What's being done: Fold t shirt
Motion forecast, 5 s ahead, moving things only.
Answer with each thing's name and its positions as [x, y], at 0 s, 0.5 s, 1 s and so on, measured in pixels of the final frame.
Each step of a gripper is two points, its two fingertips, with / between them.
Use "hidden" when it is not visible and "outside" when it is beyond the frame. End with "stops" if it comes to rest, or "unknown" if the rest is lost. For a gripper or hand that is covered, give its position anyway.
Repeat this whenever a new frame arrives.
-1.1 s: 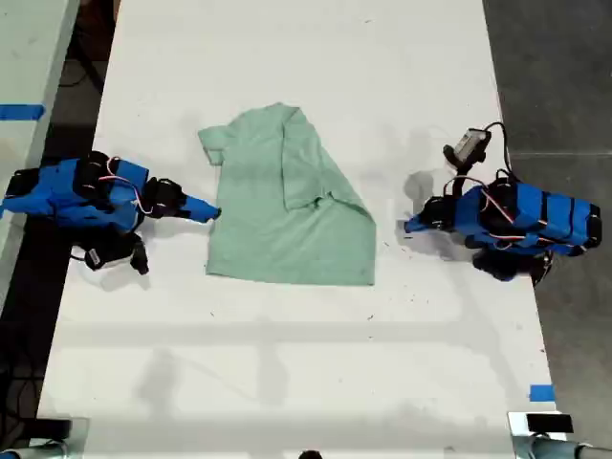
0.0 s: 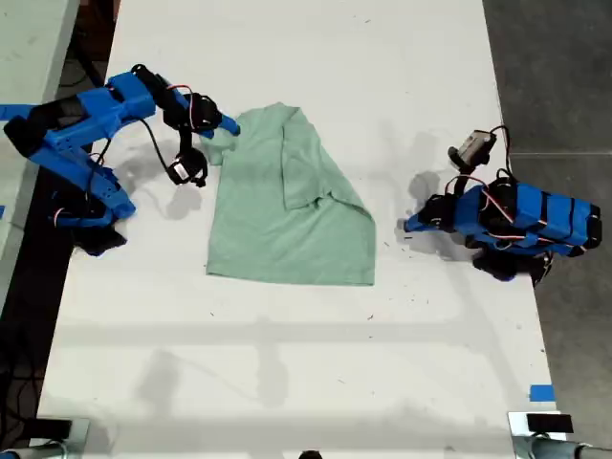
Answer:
robot's left gripper: [226, 125]/[240, 124] [212, 131]/[225, 129] [258, 125]/[258, 125] [288, 145]/[311, 142] [216, 152]/[216, 152] [220, 199]/[220, 199] stops

